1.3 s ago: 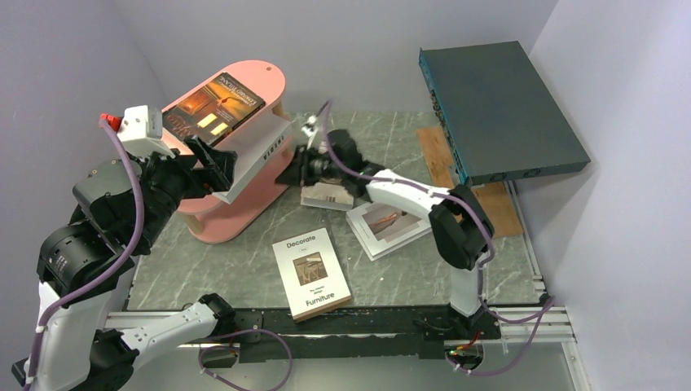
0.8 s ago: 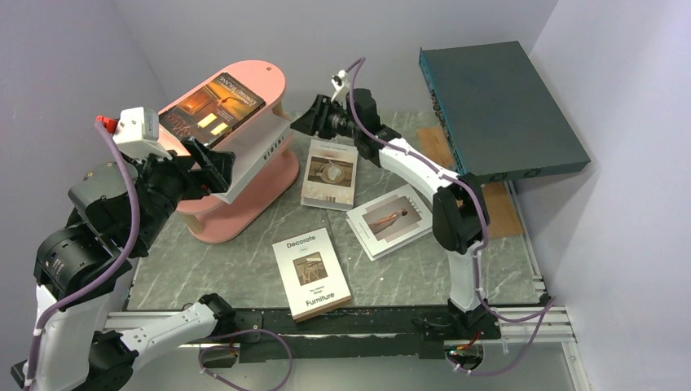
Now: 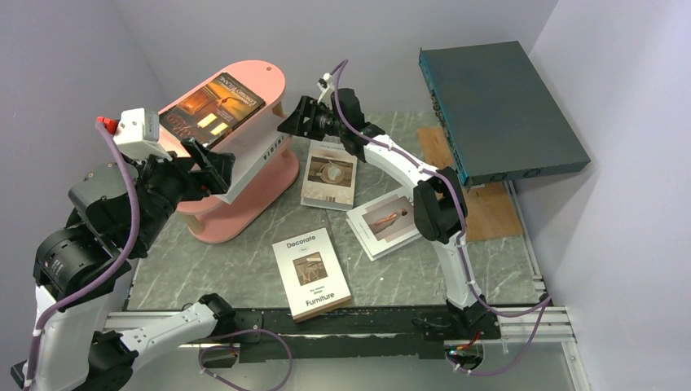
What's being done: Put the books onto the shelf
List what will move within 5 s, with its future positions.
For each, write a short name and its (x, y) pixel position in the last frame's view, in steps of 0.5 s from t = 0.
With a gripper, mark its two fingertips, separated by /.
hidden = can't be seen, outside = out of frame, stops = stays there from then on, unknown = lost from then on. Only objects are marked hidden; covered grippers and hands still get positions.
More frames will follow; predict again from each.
robot's left gripper: (194, 159)/(232, 155) (194, 159)/(232, 155) (191, 160)/(229, 156) (191, 160)/(229, 156) (191, 160)/(229, 156) (186, 162)/(223, 158) (185, 165)/(223, 160) (183, 167)/(220, 162) (179, 168)/(217, 163) (187, 166)/(225, 161) (237, 155)/(274, 158)
robot's right gripper: (278, 129)/(293, 133) (277, 130)/(295, 133) (275, 123)/(293, 126) (273, 130)/(289, 133) (276, 139)/(293, 142) (282, 175)/(285, 175) (243, 191)/(244, 191) (234, 183)/(236, 182) (236, 186)/(237, 186) (302, 165)/(317, 165) (352, 182)/(378, 182)

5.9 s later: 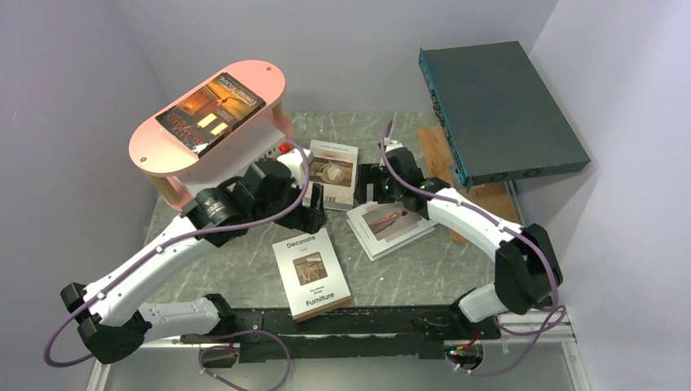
white Decorate Furniture book: (312, 273) (312, 273) (312, 273) (312, 273) (311, 273) (310, 271) (320, 265) (328, 259) (337, 247) (344, 240) (347, 253)
robot's left gripper: (295, 209)/(324, 219) (282, 259)/(308, 256) (303, 245)/(329, 241) (276, 280)/(298, 269) (281, 287)/(301, 276) (284, 287)/(305, 279) (300, 278)/(318, 273) (304, 273)/(321, 269) (313, 263)/(330, 259) (345, 248)/(360, 245) (365, 228)/(379, 226)
robot's right gripper: (355, 195)/(382, 193) (341, 232)/(366, 231) (375, 227)/(401, 235) (327, 249)/(349, 249) (315, 257)/(331, 259) (315, 254)/(330, 257) (328, 251)/(346, 253) (329, 245)/(348, 245) (336, 234)/(357, 233) (328, 208)/(347, 206) (346, 189)/(367, 190)

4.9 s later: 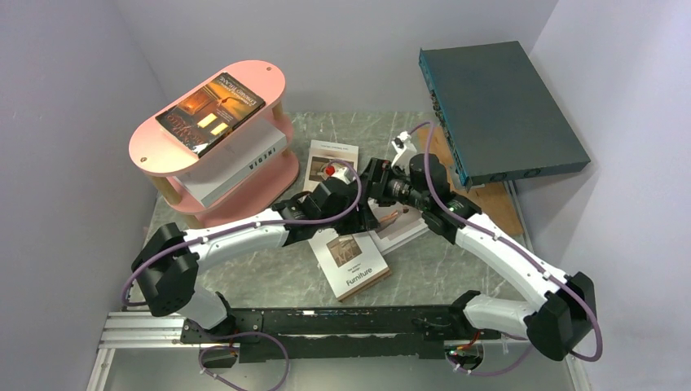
white Decorate Furniture book: (347, 253) (347, 253) (347, 253) (347, 253) (347, 253) (345, 251) (342, 244) (322, 234) (309, 226) (307, 239) (301, 246)
robot's left gripper: (364, 228)/(379, 226) (360, 228)/(375, 226) (331, 204)/(350, 204) (308, 197)/(328, 196) (309, 197)/(329, 197) (310, 197)/(329, 196) (302, 197)/(324, 198) (255, 173)/(281, 175) (252, 178)/(284, 190) (254, 189)/(282, 207) (235, 219)/(259, 241)
robot's right gripper: (342, 189)/(363, 191) (379, 185)/(404, 191) (388, 209)/(409, 218) (384, 240)/(402, 253) (380, 248)/(397, 262) (368, 258)/(383, 273) (366, 257)/(373, 264) (349, 247)/(358, 248) (345, 226)/(351, 217) (347, 235)/(350, 224) (350, 240)/(345, 226)

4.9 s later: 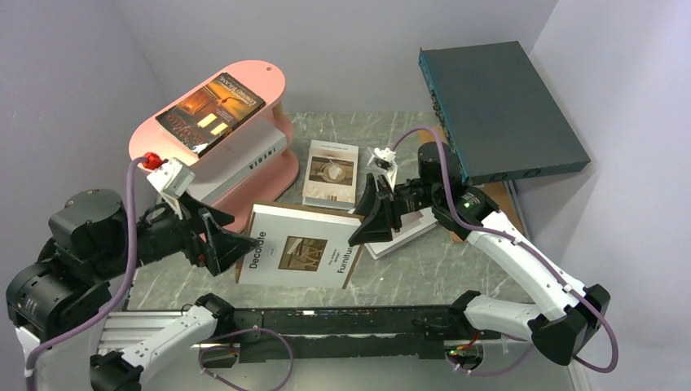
white Decorate Furniture book: (301, 246) (300, 246) (293, 232) (290, 185) (298, 137) (294, 128) (293, 127) (297, 132) (300, 137) (303, 145) (296, 171)
robot's left gripper: (234, 217)/(258, 239) (253, 227)/(272, 247) (269, 229)/(277, 237) (256, 177)/(266, 175) (265, 144)/(272, 141) (263, 140)/(269, 137) (258, 140)/(264, 136) (266, 144)/(273, 139) (257, 150)/(271, 140) (156, 145)/(175, 132) (139, 156)/(167, 141)
robot's right gripper: (349, 239)/(345, 226) (350, 237)/(343, 222) (352, 226)/(344, 200) (359, 178)/(368, 167) (341, 171)/(343, 169) (333, 154)/(327, 155) (338, 149)/(326, 148) (322, 147)/(313, 148) (318, 149)/(312, 150) (326, 159)/(326, 161) (316, 177)/(319, 182)

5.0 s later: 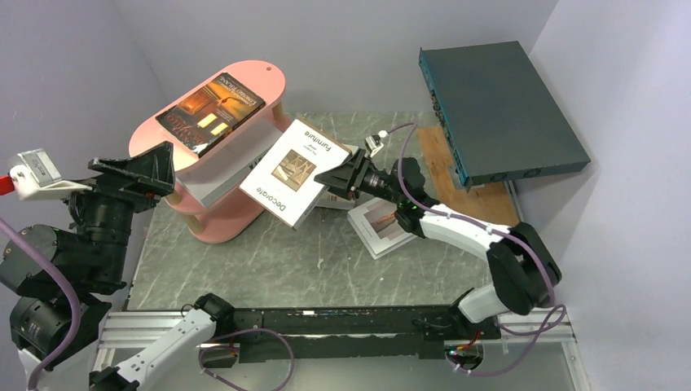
white Decorate Furniture book: (296, 173) (287, 166) (279, 159) (268, 158) (259, 156) (254, 146) (250, 144) (247, 145) stops
robot's left gripper: (140, 156)/(168, 141) (137, 160)/(165, 146) (139, 160)/(167, 146) (141, 161)/(169, 147) (137, 165)/(164, 151) (138, 165)/(165, 152) (138, 165)/(165, 152) (136, 169)/(163, 156) (140, 169)/(167, 157) (145, 170)/(173, 157) (148, 170)/(175, 158)
robot's right gripper: (315, 177)/(318, 182) (307, 163)/(306, 170) (301, 162)/(300, 170) (289, 161)/(289, 169) (279, 154)/(281, 162) (273, 144)/(277, 154) (267, 143)/(271, 154) (262, 144)/(272, 168) (262, 154)/(274, 173) (264, 153)/(272, 167) (261, 154)/(265, 163)

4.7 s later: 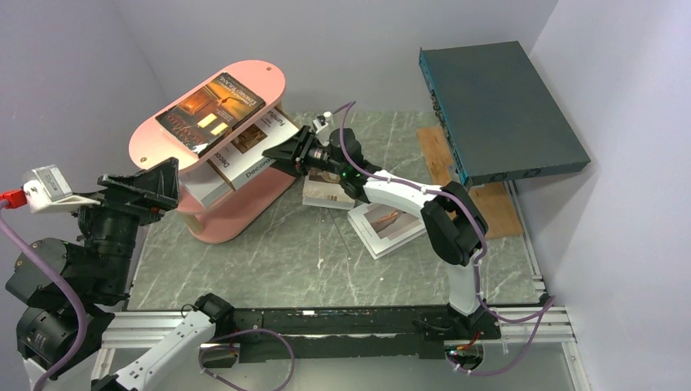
white Decorate Furniture book: (247, 145) (239, 147) (234, 148) (235, 148) (238, 149) (238, 149) (234, 148) (230, 147) (227, 147) stops
robot's left gripper: (146, 170)/(173, 157) (148, 170)/(176, 158) (151, 169)/(179, 156) (152, 169)/(179, 156) (155, 171)/(182, 157) (160, 171)/(186, 157) (162, 171)/(188, 157) (162, 171)/(188, 157) (161, 172)/(187, 157) (160, 172)/(186, 158) (189, 160)/(221, 152)
robot's right gripper: (265, 154)/(269, 162) (255, 154)/(259, 163) (249, 153)/(254, 165) (253, 158)/(263, 177) (276, 152)/(283, 159) (287, 154)/(287, 155) (275, 149)/(275, 149) (260, 152)/(261, 152) (246, 156)/(246, 156) (242, 162)/(242, 162) (312, 166)/(332, 169)

